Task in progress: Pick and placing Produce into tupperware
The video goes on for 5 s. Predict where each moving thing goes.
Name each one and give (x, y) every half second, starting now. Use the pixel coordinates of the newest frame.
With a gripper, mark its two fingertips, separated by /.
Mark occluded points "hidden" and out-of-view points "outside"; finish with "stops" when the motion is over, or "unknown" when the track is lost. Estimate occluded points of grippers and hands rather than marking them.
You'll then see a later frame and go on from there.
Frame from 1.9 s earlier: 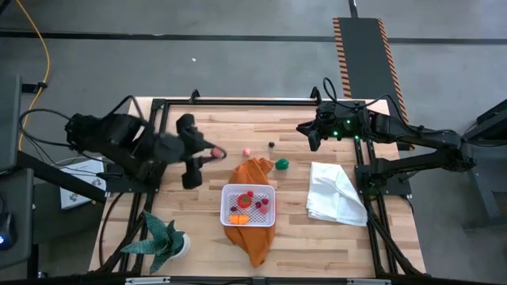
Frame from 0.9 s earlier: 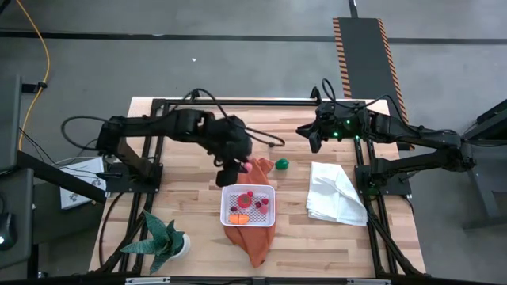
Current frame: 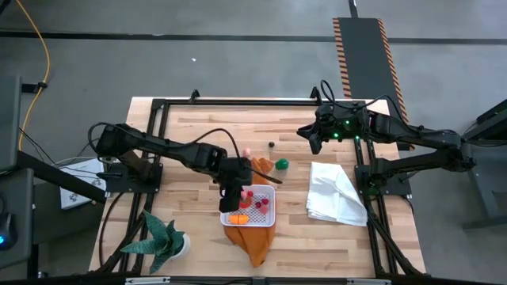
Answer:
pink toy fruit: (243, 195) (241, 199) (239, 203) (238, 207) hidden hidden hidden hidden (238, 210) stops
robot's left gripper: (243, 192)/(242, 199) (239, 200)/(238, 206) (240, 200)/(240, 207) (239, 201)/(239, 208) (240, 201)/(240, 208) (240, 200)/(239, 212) (238, 202)/(238, 210) (233, 178)/(233, 186) (219, 137)/(221, 143) (194, 113)/(197, 119) (172, 106)/(175, 111)
robot's right gripper: (296, 132)/(298, 130) (296, 132)/(298, 130) (296, 133)/(298, 130) (297, 133)/(298, 131) (297, 133)/(298, 131) (297, 133)/(298, 131) (297, 133)/(298, 131) (297, 134)/(298, 132) (288, 146)/(289, 144) (277, 153)/(279, 143) (275, 158)/(276, 147)

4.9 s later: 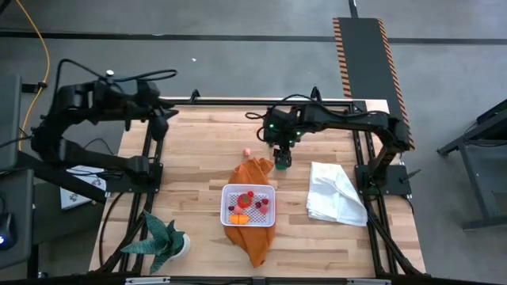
robot's left gripper: (175, 106)/(178, 112) (162, 106)/(165, 112) stops
robot's right gripper: (275, 156)/(275, 146) (274, 162)/(274, 152) (280, 167)/(280, 157) (282, 170)/(282, 160) (282, 171)/(282, 161) (284, 173)/(283, 164) (289, 174)/(288, 164) (293, 173)/(292, 161) (293, 172)/(292, 161) (294, 171)/(292, 162) (289, 168)/(288, 159)

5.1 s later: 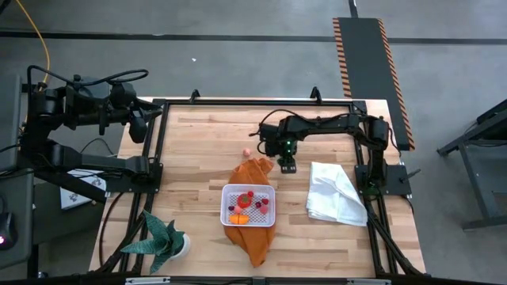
green toy vegetable: hidden (269, 142) (268, 123) (268, 105) (283, 97) (299, 88) (307, 102) (308, 127) (298, 158) (280, 184) hidden
robot's left gripper: (159, 107)/(162, 112) (159, 107)/(162, 112) (159, 106)/(162, 112) (159, 106)/(162, 112) (162, 101)/(165, 107) (165, 92)/(167, 97) (173, 94)/(176, 98) (197, 117)/(198, 121) (201, 121)/(202, 125) (190, 132)/(190, 137) (165, 135)/(164, 140)
robot's right gripper: (286, 166)/(285, 157) (270, 147)/(271, 138) (269, 130)/(271, 120) (268, 113)/(271, 103) (280, 96)/(285, 86) (295, 94)/(297, 83) (309, 101)/(308, 89) (310, 135)/(304, 122) (303, 170)/(295, 157) (280, 196)/(273, 182) (261, 205)/(259, 191)

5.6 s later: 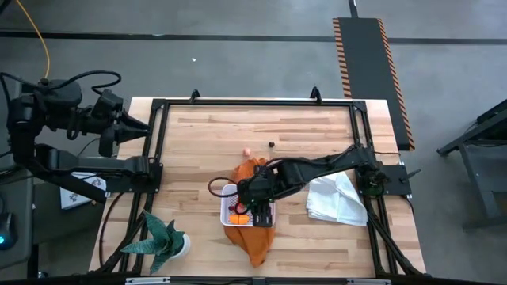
robot's left gripper: (151, 129)/(151, 134) (151, 129)/(151, 134) (150, 132)/(149, 137) (149, 132)/(149, 137) (149, 132)/(149, 137) (150, 132)/(149, 137) (150, 132)/(149, 137) (150, 132)/(149, 137) (150, 131)/(150, 136) (158, 118)/(159, 122) (195, 114)/(197, 118)
robot's right gripper: (253, 208)/(253, 195) (248, 208)/(248, 195) (256, 213)/(256, 201) (252, 214)/(253, 203) (252, 216)/(253, 204) (253, 217)/(254, 204) (254, 216)/(254, 201) (255, 199)/(255, 184) (262, 171)/(264, 156) (286, 149)/(287, 143) (301, 134)/(301, 128)

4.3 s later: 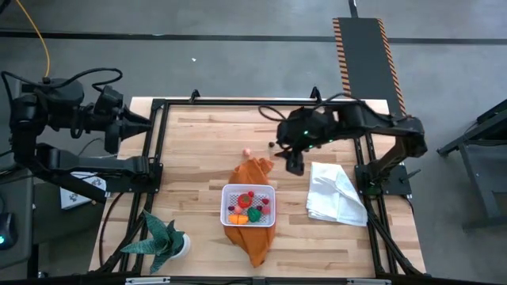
robot's left gripper: (153, 123)/(153, 128) (177, 114)/(179, 118) (208, 114)/(210, 118) (211, 111)/(213, 117) (208, 134)/(210, 138) (200, 134)/(203, 137) (205, 139)/(207, 142) (206, 137)/(209, 140) (206, 138)/(209, 140) (207, 144)/(209, 147) (207, 143)/(209, 146)
robot's right gripper: (275, 156)/(276, 145) (298, 140)/(298, 135) (304, 130)/(303, 124) (292, 115)/(292, 110) (279, 125)/(280, 120) (283, 141)/(285, 138) (279, 138)/(282, 136) (276, 136)/(279, 134) (271, 136)/(275, 136) stops

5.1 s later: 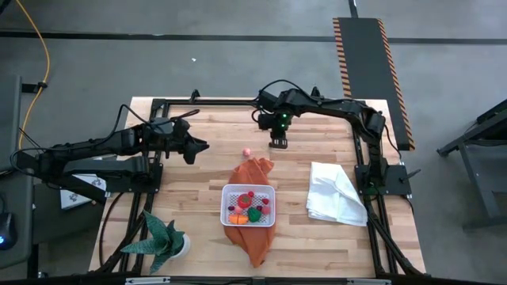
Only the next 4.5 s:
robot's right gripper: (273, 140)/(273, 135) (272, 142)/(271, 134) (275, 148)/(274, 141) (272, 149)/(271, 142) stops

